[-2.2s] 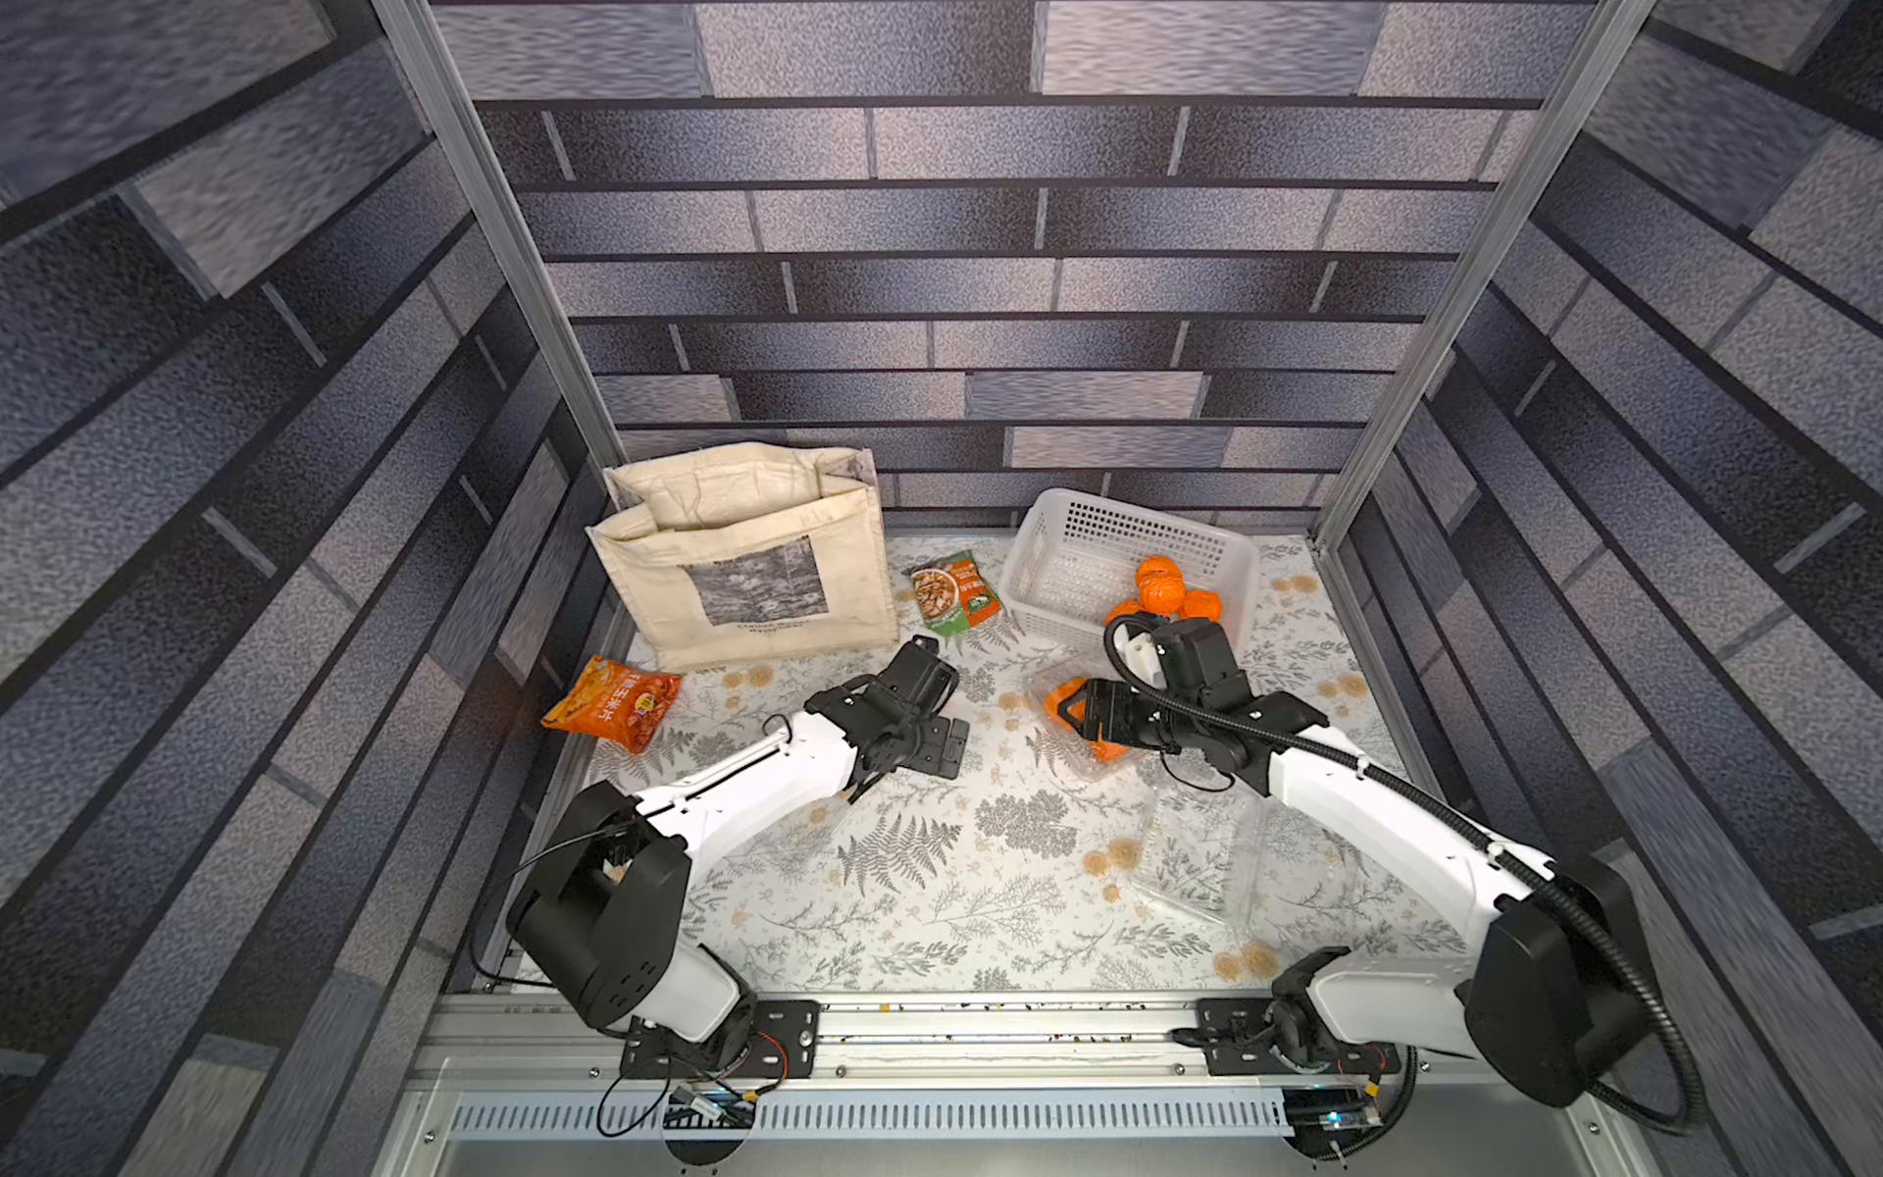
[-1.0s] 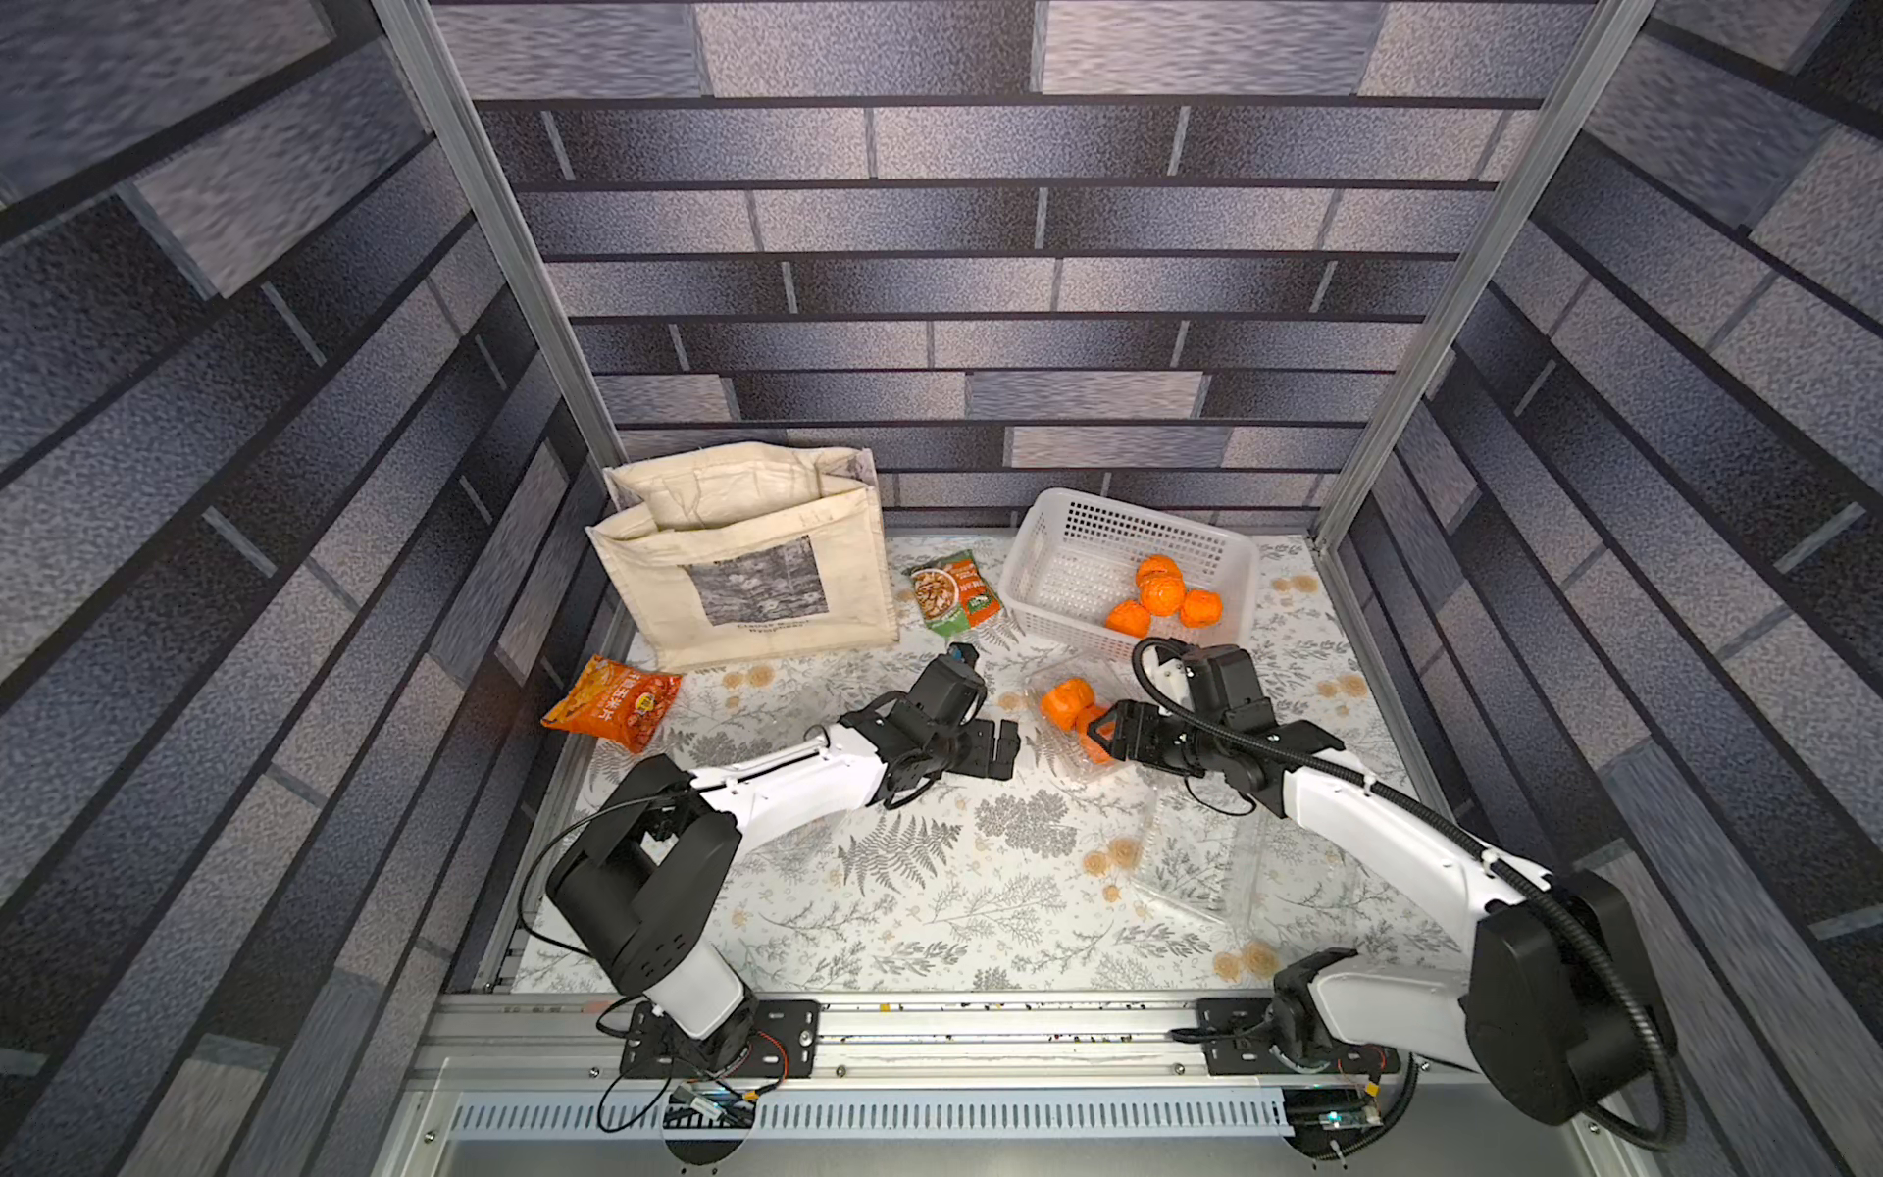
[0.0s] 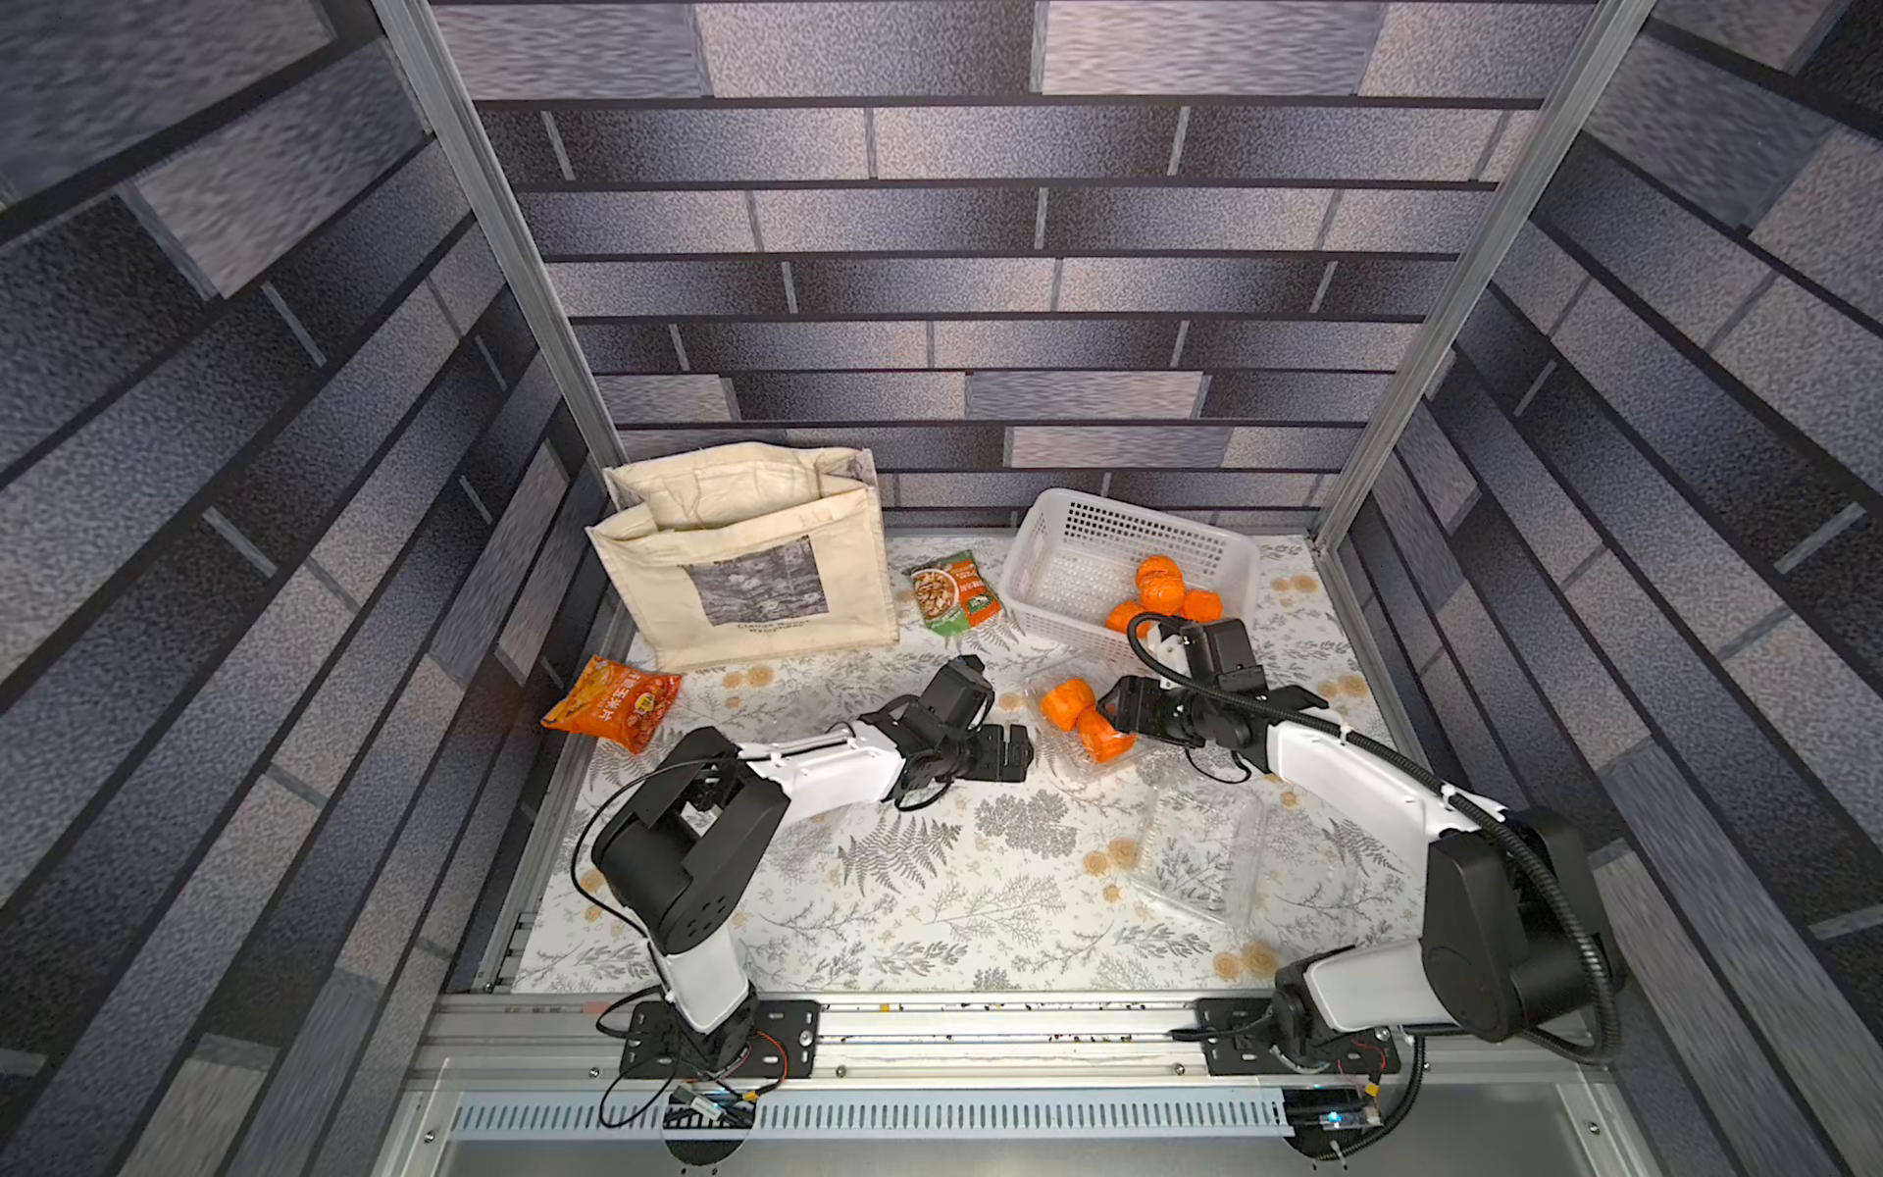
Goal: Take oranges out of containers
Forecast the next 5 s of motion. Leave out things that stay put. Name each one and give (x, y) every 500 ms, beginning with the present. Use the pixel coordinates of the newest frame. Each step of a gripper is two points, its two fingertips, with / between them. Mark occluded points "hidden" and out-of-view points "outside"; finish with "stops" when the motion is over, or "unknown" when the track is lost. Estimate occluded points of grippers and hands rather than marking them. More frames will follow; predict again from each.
left gripper: (1030, 730)/(1024, 780) (1032, 723)/(1028, 771) (1029, 714)/(1032, 757) (1028, 707)/(1034, 746) (1029, 704)/(1035, 740) (1030, 715)/(1034, 740) (1030, 728)/(1033, 743) stops

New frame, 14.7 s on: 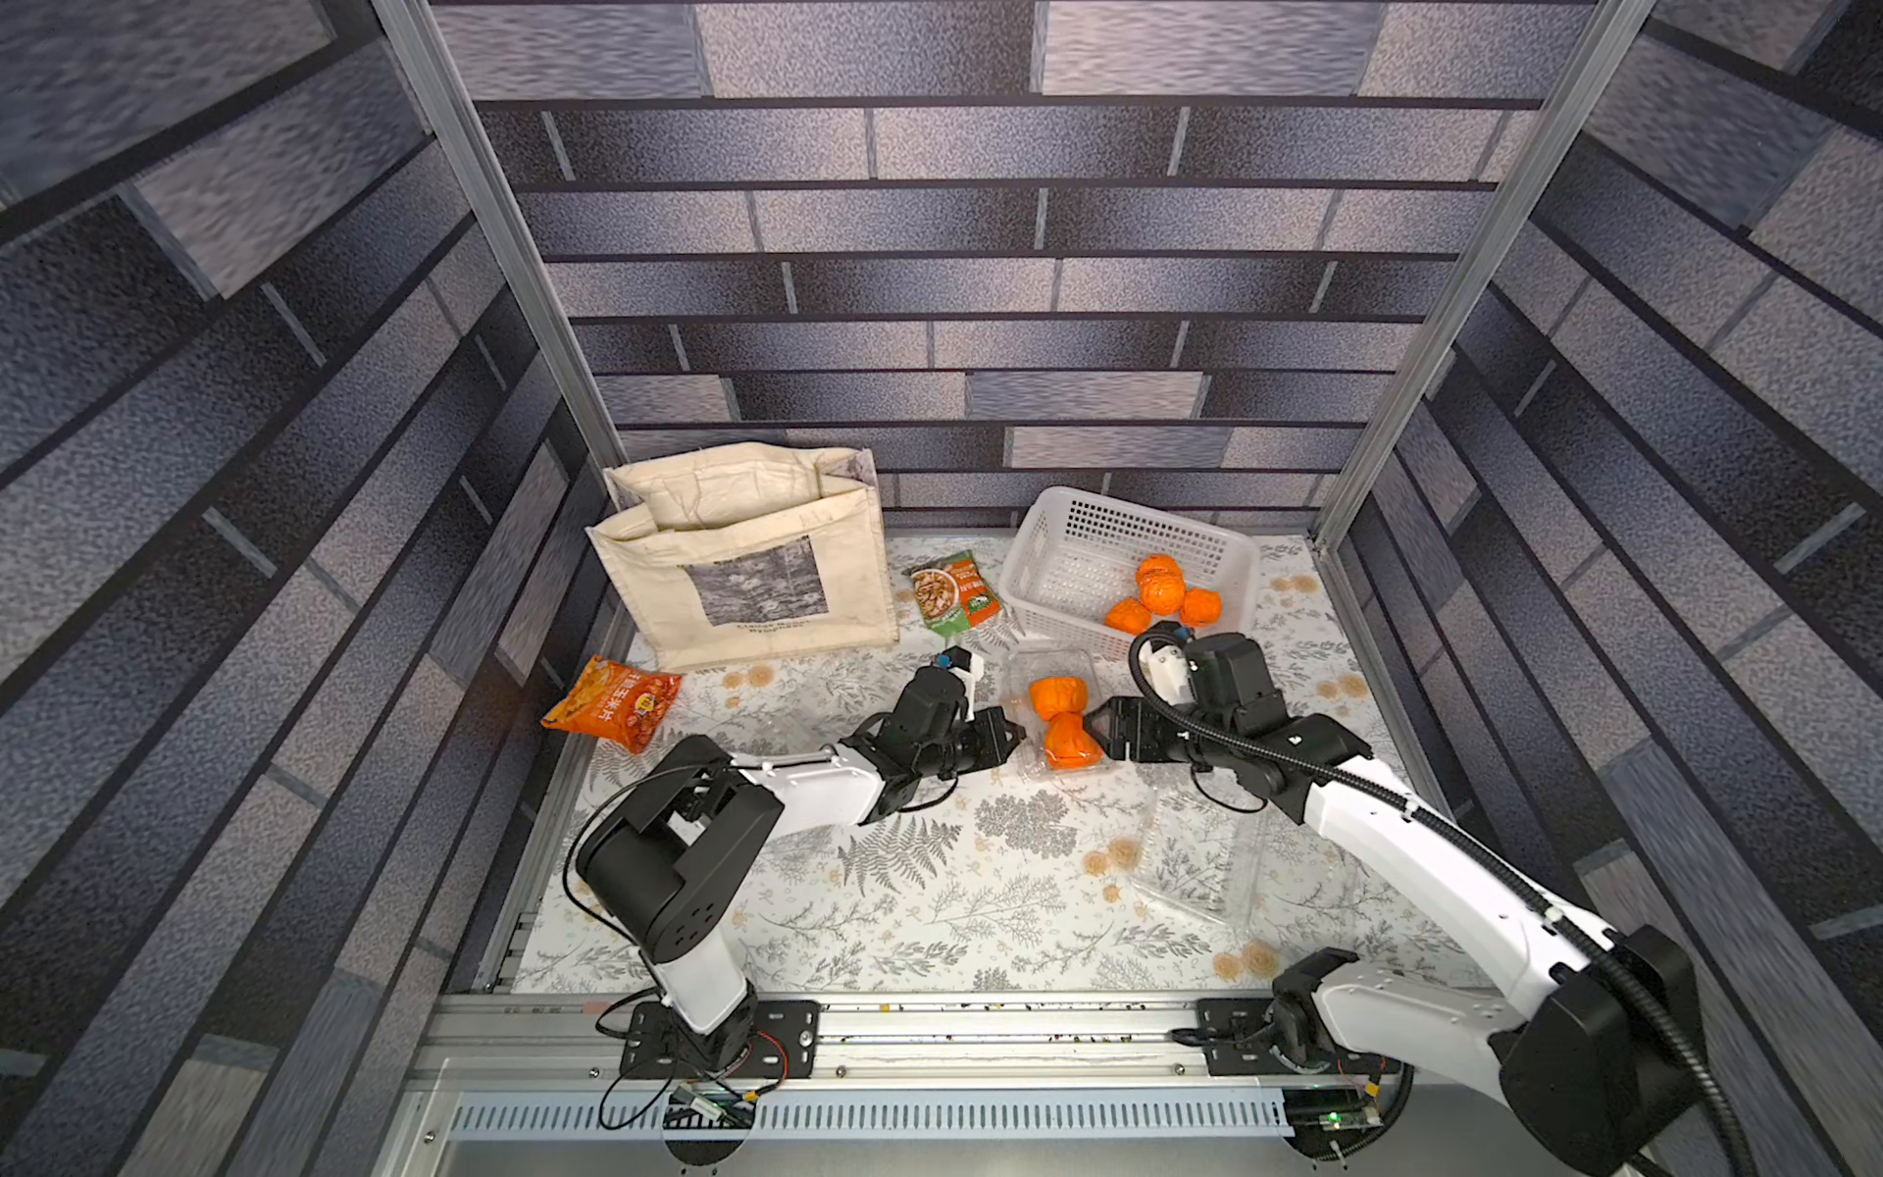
orange: (1074, 744) (1071, 747) (1077, 747) (1080, 756) (1060, 751) (1024, 750) (1003, 754) (1000, 757) (1006, 759) (1006, 759) (1017, 715)
orange: (1059, 697) (1065, 700) (1065, 697) (1068, 709) (1043, 704) (1012, 703) (1001, 708) stops
left gripper: (1021, 727)/(1021, 742) (1039, 727)/(1036, 744) (1045, 730)/(1041, 753) (1041, 739)/(1039, 759) (1010, 733)/(1011, 749) (984, 720)/(989, 745) (981, 711)/(983, 751) (958, 725)/(952, 773) stops
right gripper: (1086, 718)/(1103, 747) (1041, 747)/(1059, 771) (1048, 739)/(1059, 762) (1045, 742)/(1056, 768) (1084, 719)/(1096, 748) (1141, 703)/(1154, 734) (1113, 717)/(1132, 751) (1037, 724)/(1063, 758) (988, 727)/(1011, 759) (979, 744)/(1002, 781) (998, 710)/(1022, 745)

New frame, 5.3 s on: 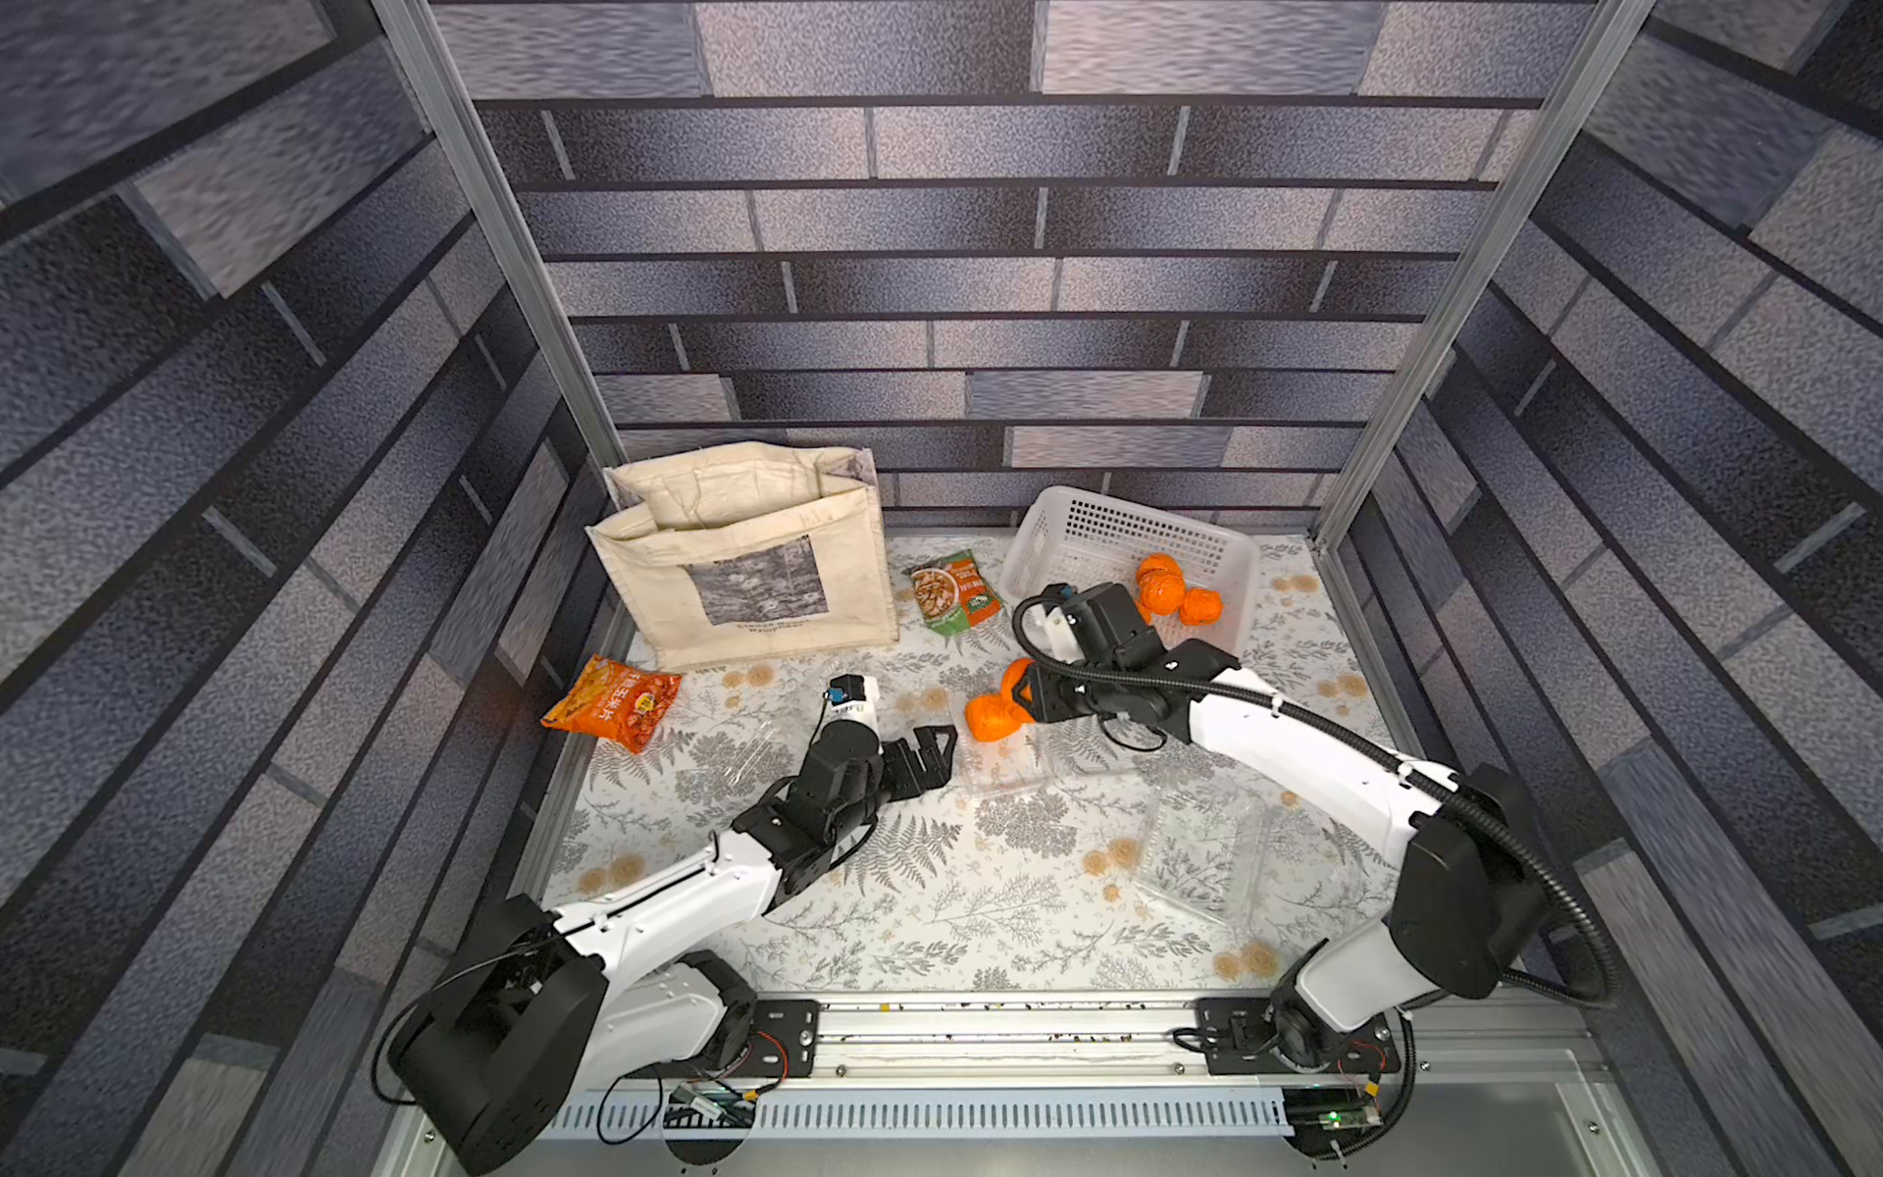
orange: (1024, 686) (1144, 565) (1053, 597) (1062, 606) stops
orange: (994, 718) (994, 715) (994, 715) (992, 718) (994, 718) (1000, 721) (1024, 670) (1083, 564) (1095, 568) stops
left gripper: (953, 727)/(947, 780) (974, 742)/(965, 792) (968, 739)/(959, 792) (943, 736)/(937, 789) (933, 747)/(930, 800) (946, 745)/(941, 798) (951, 745)/(944, 798) (962, 749)/(953, 801) (966, 749)/(956, 801) (936, 723)/(927, 782) (865, 689)/(866, 747)
right gripper: (1012, 686)/(1036, 718) (1124, 547)/(1136, 577) (1086, 577)/(1100, 612) (1000, 698)/(1021, 731) (975, 703)/(993, 736) (971, 709)/(986, 741) (996, 660)/(1010, 694) (1054, 546)/(1064, 576) (1076, 539)/(1083, 573) (1119, 591)/(1126, 631) (1158, 688)/(1160, 732)

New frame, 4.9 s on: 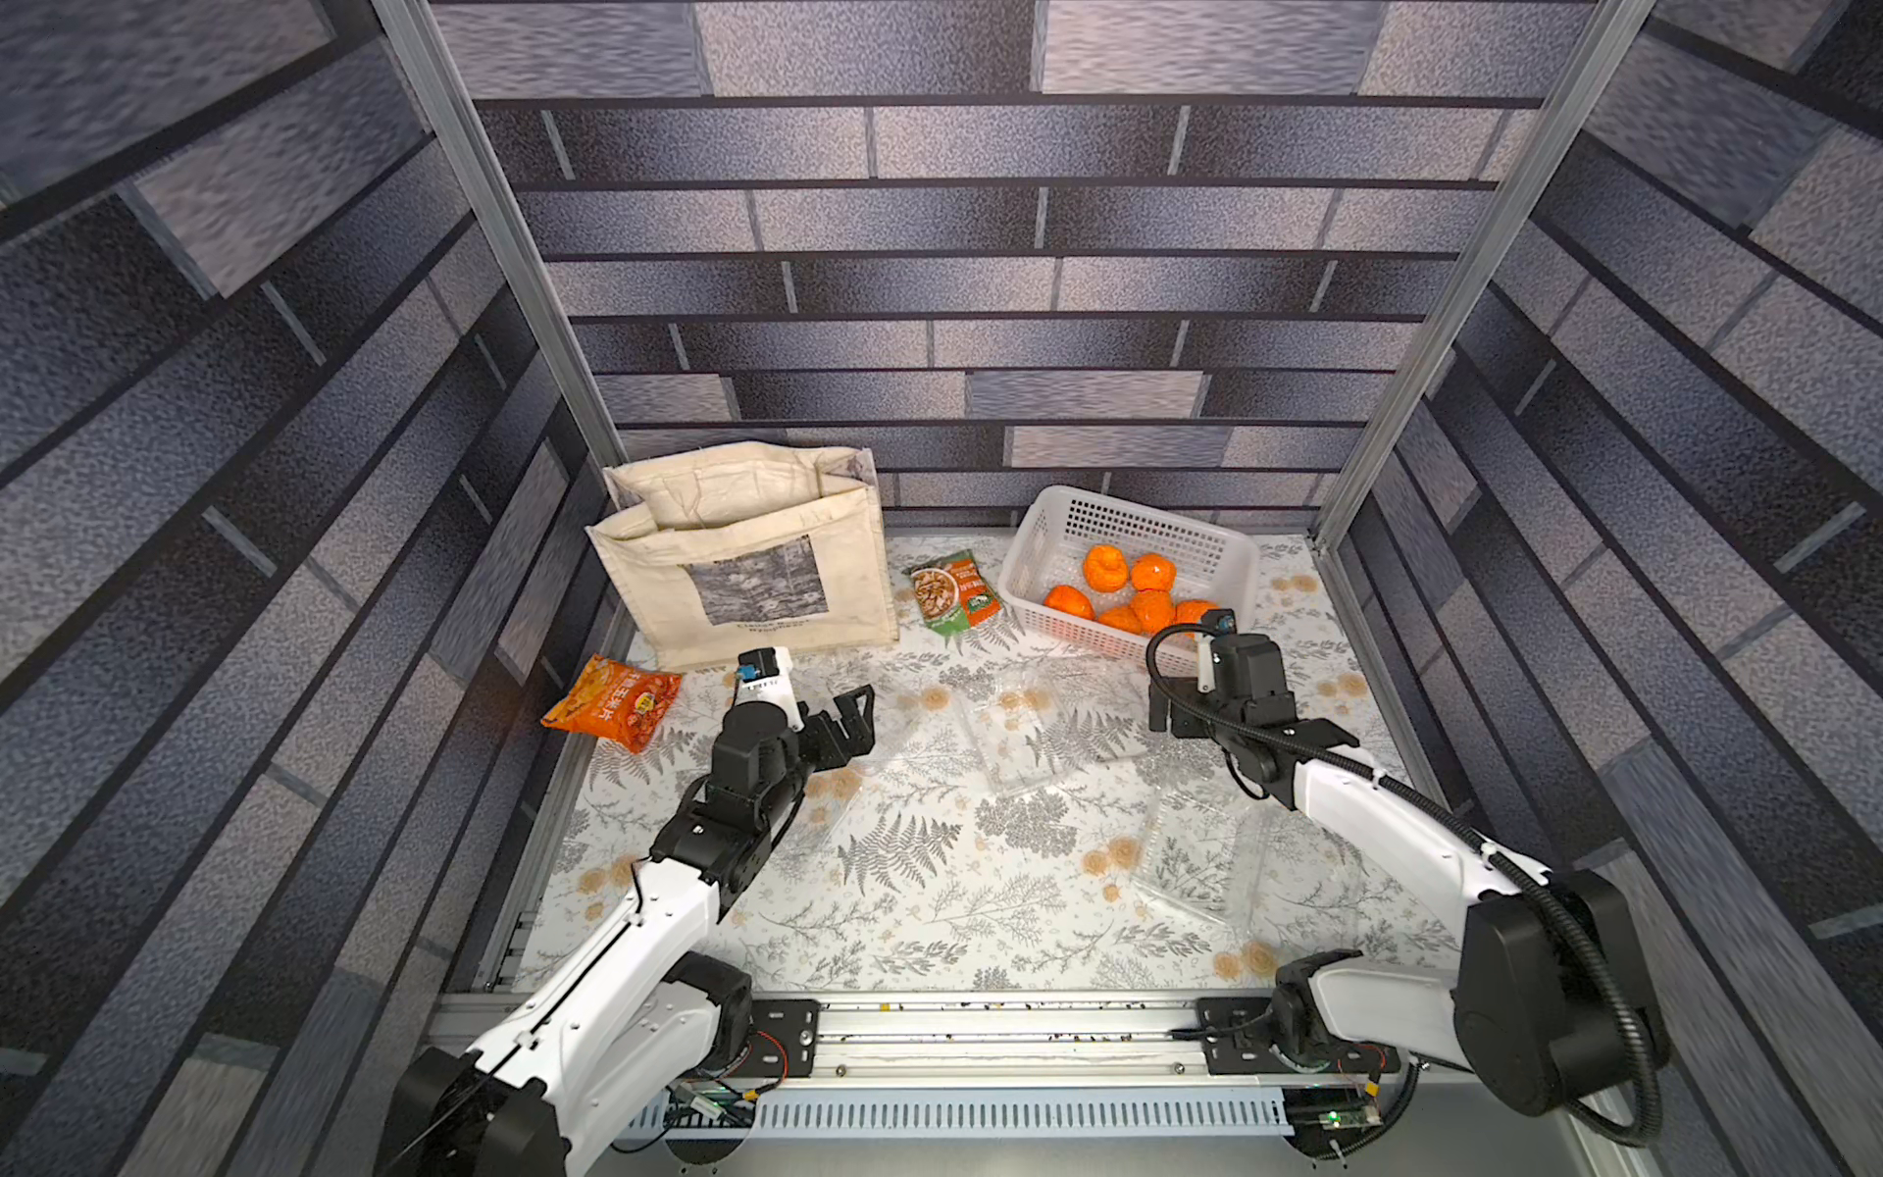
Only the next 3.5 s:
left gripper: (871, 689)/(871, 747) (847, 691)/(852, 747) (824, 693)/(832, 747) (802, 695)/(813, 747) (785, 698)/(797, 746) (781, 681)/(792, 733) stops
right gripper: (1153, 689)/(1156, 733) (1171, 687)/(1171, 732) (1188, 686)/(1186, 731) stops

